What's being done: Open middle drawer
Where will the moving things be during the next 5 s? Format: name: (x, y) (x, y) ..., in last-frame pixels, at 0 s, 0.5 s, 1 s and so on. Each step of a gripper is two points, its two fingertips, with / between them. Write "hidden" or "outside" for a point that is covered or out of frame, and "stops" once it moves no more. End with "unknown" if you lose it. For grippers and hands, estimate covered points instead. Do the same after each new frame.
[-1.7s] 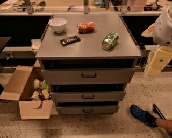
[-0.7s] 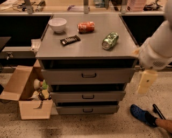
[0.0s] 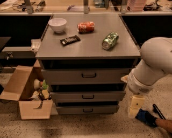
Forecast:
robot gripper: (121, 79)/(131, 117) (116, 86)/(126, 122) (111, 92)/(121, 128) (108, 102)/(117, 134) (106, 105)/(115, 136) (106, 102)/(115, 132) (106, 96)/(113, 124) (106, 96)/(113, 124) (107, 94)/(113, 121) (108, 92)/(113, 117) (107, 91)/(112, 113)

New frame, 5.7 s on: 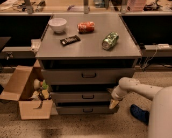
gray drawer with black handle: (88, 95) (88, 95) (88, 96) (88, 98) (88, 98) (88, 98) (88, 98) (88, 98) (88, 98) (88, 99) (88, 101)
robot gripper: (107, 89)/(110, 108) (107, 90)/(108, 102) (107, 92)/(108, 101) (107, 95)/(108, 103) (106, 96)/(107, 103) (106, 96)/(107, 103) (106, 96)/(109, 108) (106, 91)/(111, 112) (105, 92)/(113, 116) (105, 97)/(111, 115) (106, 102)/(109, 113)

